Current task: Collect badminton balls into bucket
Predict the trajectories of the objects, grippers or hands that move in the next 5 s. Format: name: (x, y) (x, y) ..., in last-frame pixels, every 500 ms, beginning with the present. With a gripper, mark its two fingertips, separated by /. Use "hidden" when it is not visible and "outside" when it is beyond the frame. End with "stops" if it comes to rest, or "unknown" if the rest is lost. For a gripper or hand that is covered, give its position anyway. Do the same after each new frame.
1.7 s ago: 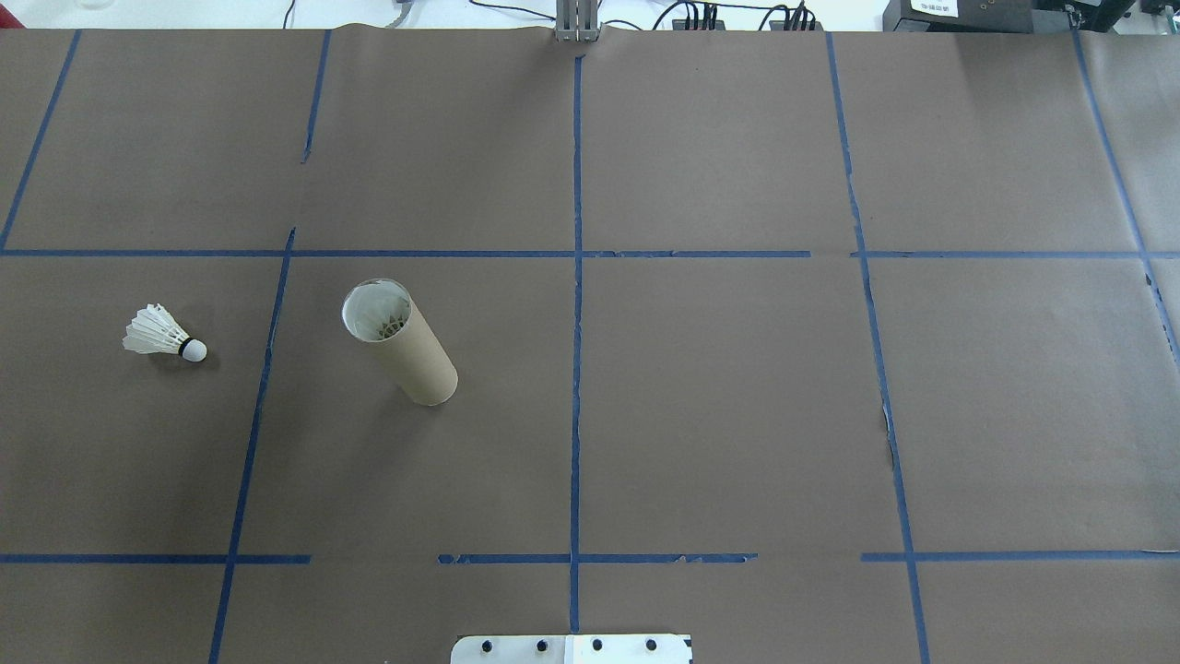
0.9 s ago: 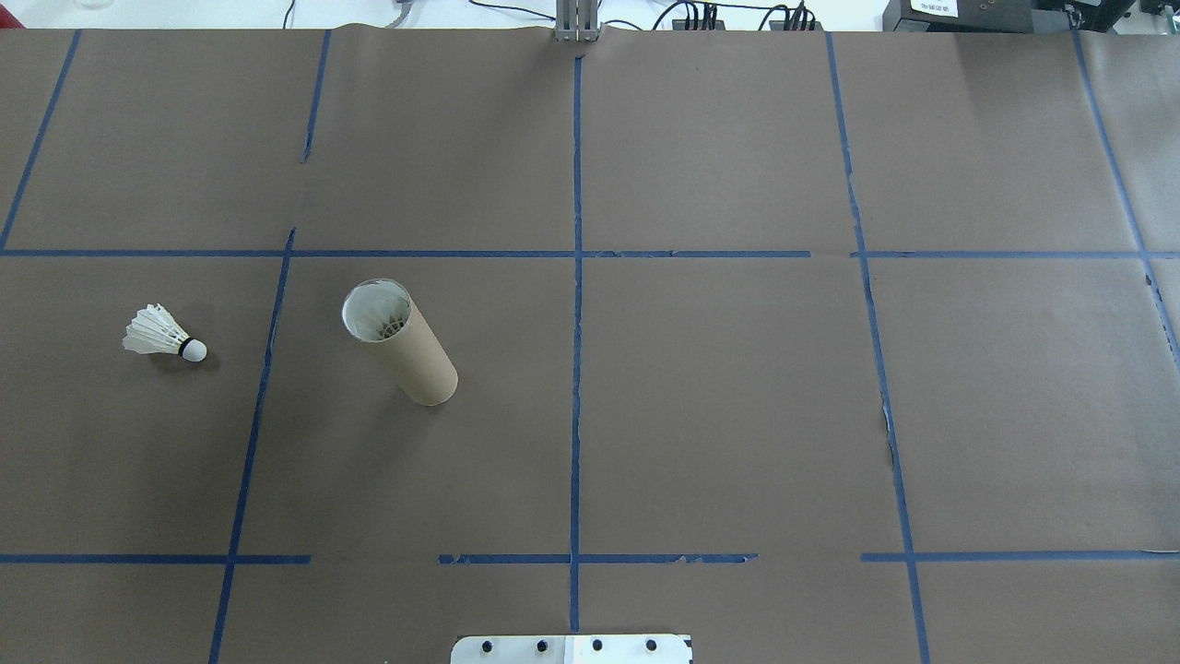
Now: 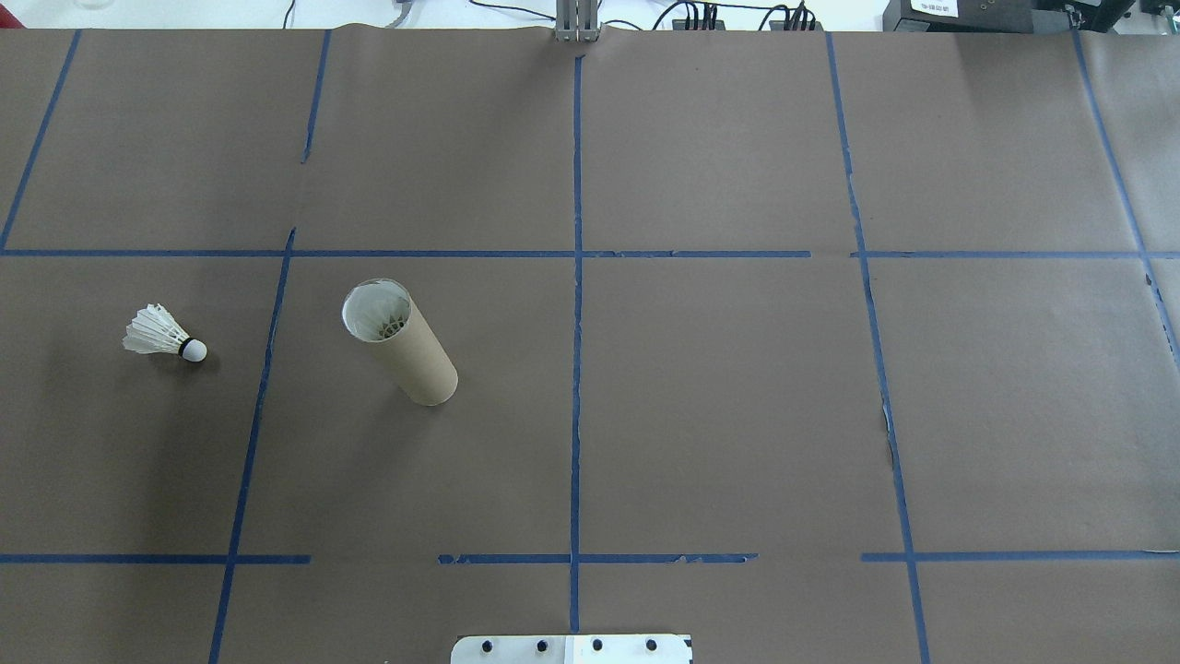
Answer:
white feather shuttlecock: (162, 336) (162, 336) (162, 336) (162, 336) (162, 336) (162, 336) (163, 335) (165, 334) (177, 325) (202, 294) (203, 267)
black two-finger gripper: outside outside (66, 278)/(63, 284) (96, 290)/(92, 296) (143, 302)/(138, 308) (186, 313)/(181, 320) (182, 325)/(177, 331) (178, 332)/(174, 338) (190, 323)/(187, 328) (218, 287)/(213, 294) (224, 257)/(217, 267)

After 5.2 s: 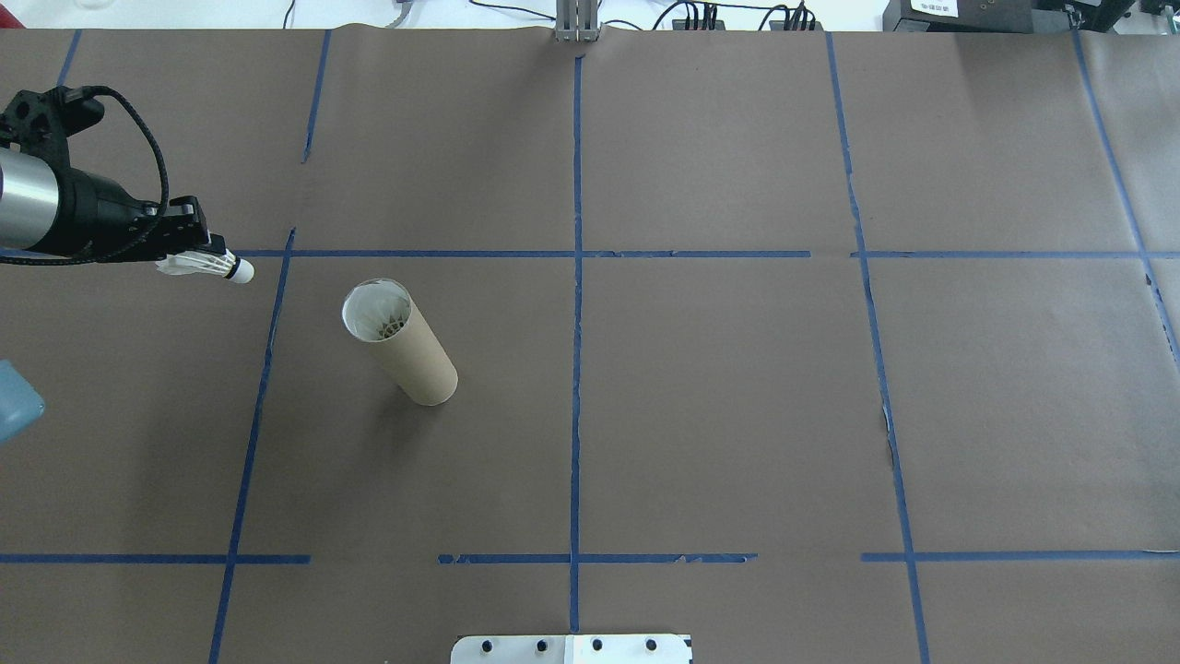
white feather shuttlecock: (201, 258) (168, 225) (229, 250) (301, 266) hidden (374, 304) stops
black two-finger gripper: (223, 247)/(216, 258) (189, 216)/(183, 227) (249, 241)/(243, 252) (317, 256)/(309, 267) (369, 272)/(360, 283) (380, 290)/(370, 300) (387, 292)/(374, 302) (413, 239)/(401, 250) (382, 163)/(363, 175) (145, 122)/(135, 134) outside

